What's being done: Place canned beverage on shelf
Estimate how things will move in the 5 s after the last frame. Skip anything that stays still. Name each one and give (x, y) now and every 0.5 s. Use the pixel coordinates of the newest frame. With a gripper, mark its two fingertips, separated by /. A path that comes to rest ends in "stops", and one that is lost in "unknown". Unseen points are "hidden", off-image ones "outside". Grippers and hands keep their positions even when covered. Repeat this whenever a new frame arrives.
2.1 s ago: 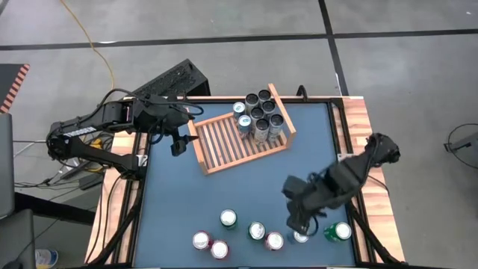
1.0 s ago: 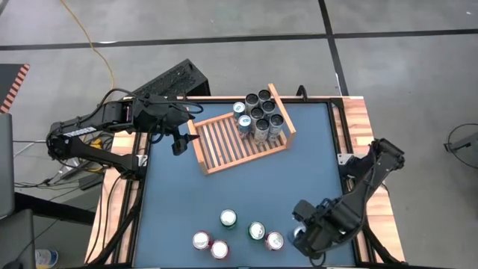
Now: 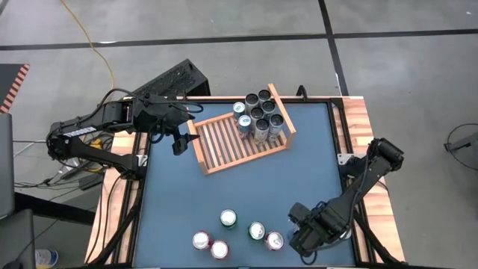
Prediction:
robot's left gripper: (196, 118)/(200, 135) (196, 118)/(200, 135) (196, 118)/(200, 136) (196, 116)/(200, 134) (196, 116)/(199, 134) (193, 111)/(200, 127) (191, 107)/(199, 123) stops
robot's right gripper: (300, 237)/(310, 223) (303, 231)/(306, 227) (300, 204)/(303, 199) (277, 157)/(277, 151) (258, 133)/(256, 128) (255, 141)/(252, 137) (252, 138)/(248, 135) (252, 137)/(248, 134) (251, 138)/(246, 133) (252, 139)/(246, 132) (253, 133)/(247, 126)

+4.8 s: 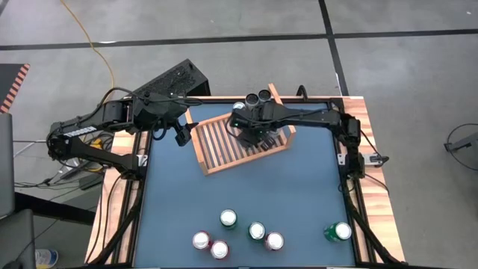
robot's left gripper: (191, 106)/(199, 122) (191, 106)/(199, 122) (191, 106)/(199, 122) (191, 106)/(199, 122) (191, 106)/(199, 122) (191, 106)/(199, 122) (191, 107)/(199, 123) (195, 113)/(200, 131) (198, 119)/(200, 137) (197, 117)/(202, 133) (197, 115)/(202, 132)
robot's right gripper: (253, 135)/(247, 128) (253, 131)/(248, 124) (244, 131)/(241, 125) (241, 144)/(240, 144) (246, 141)/(246, 141) (247, 135)/(247, 135) (253, 135)/(253, 135) (287, 174)/(290, 165) (333, 216)/(342, 202) (349, 237)/(355, 220) (346, 234)/(352, 214)

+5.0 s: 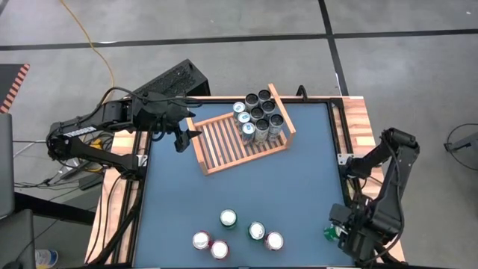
green soda can: (338, 232) (338, 232) (338, 232) (326, 223) (310, 205) (271, 161) (233, 135) (232, 133) stops
robot's left gripper: (197, 115)/(202, 132) (196, 114)/(202, 130) (196, 113)/(202, 129) (196, 113)/(202, 129) (196, 113)/(202, 130) (195, 114)/(200, 132) (190, 114)/(194, 132) (187, 111)/(193, 128) (185, 105)/(192, 121) stops
robot's right gripper: (346, 234)/(352, 214) (344, 235)/(350, 216) (341, 236)/(345, 222) (335, 232)/(337, 223) (317, 204)/(318, 195) (280, 157)/(281, 149) (233, 131)/(232, 122) (234, 128)/(230, 121) stops

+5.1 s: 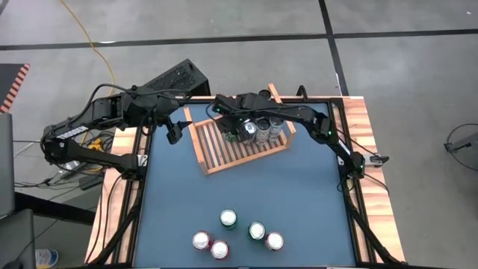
robot's left gripper: (185, 105)/(192, 121) (185, 105)/(192, 121) (185, 105)/(192, 121) (185, 105)/(192, 121) (185, 105)/(192, 121) (184, 103)/(192, 119) (184, 103)/(192, 119) (185, 102)/(193, 117) (217, 115)/(221, 125) (233, 132)/(233, 132) (230, 129)/(230, 129)
robot's right gripper: (231, 130)/(227, 119) (225, 122)/(221, 111) (222, 134)/(222, 134) (229, 135)/(229, 135) (229, 130)/(229, 130) (224, 128)/(224, 128) (226, 129)/(226, 129) (220, 121)/(220, 121) (260, 82)/(260, 82) (281, 70)/(281, 70) (285, 71)/(285, 71)

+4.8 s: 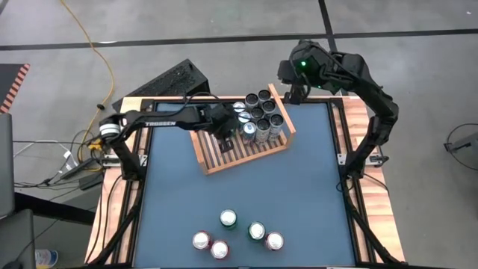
robot's left gripper: (232, 133)/(232, 133) (227, 123)/(227, 123) (222, 123)/(222, 123) (228, 93)/(228, 93) (231, 103)/(231, 103) (231, 116)/(231, 116) (225, 117)/(225, 117) (224, 126)/(224, 126) (227, 124)/(227, 124) (229, 119)/(229, 119) (232, 117)/(232, 117)

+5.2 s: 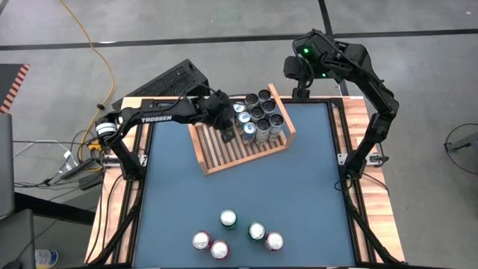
robot's left gripper: (233, 123)/(233, 123) (232, 125)/(232, 125) (234, 120)/(234, 120) (224, 127)/(224, 127) (223, 122)/(223, 122) (220, 125)/(220, 125) (201, 121)/(201, 121) (179, 132)/(180, 137) (176, 138)/(177, 144) stops
robot's right gripper: (289, 72)/(289, 72) (289, 73)/(289, 73) (289, 73)/(289, 73) (288, 74)/(288, 74) (288, 74)/(288, 74) (281, 92)/(281, 92) (260, 139)/(259, 136) (237, 197)/(228, 183) (234, 213)/(221, 202) (230, 222)/(216, 212) (229, 223)/(216, 214)

